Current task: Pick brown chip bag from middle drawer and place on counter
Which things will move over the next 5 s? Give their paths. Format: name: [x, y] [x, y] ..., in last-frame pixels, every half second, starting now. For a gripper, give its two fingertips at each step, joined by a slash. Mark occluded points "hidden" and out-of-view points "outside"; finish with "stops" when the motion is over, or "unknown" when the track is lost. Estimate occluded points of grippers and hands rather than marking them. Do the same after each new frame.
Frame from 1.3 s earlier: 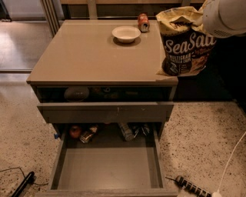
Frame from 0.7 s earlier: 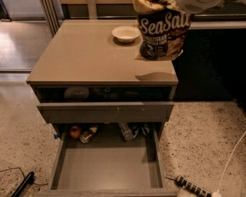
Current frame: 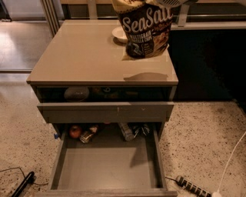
brown Sea Salt chip bag: [144, 22] [130, 15] [122, 16] [116, 20] [115, 22] [112, 35] [109, 48] [108, 44] [106, 40] stops
robot gripper: [157, 5]/[161, 1] outside outside [125, 5]/[129, 1] [125, 4]/[129, 0] [121, 20]/[125, 14] [117, 35]/[121, 28] [115, 29]/[119, 23] [114, 24]/[118, 17] [113, 20]/[116, 14] [112, 22]/[116, 15]

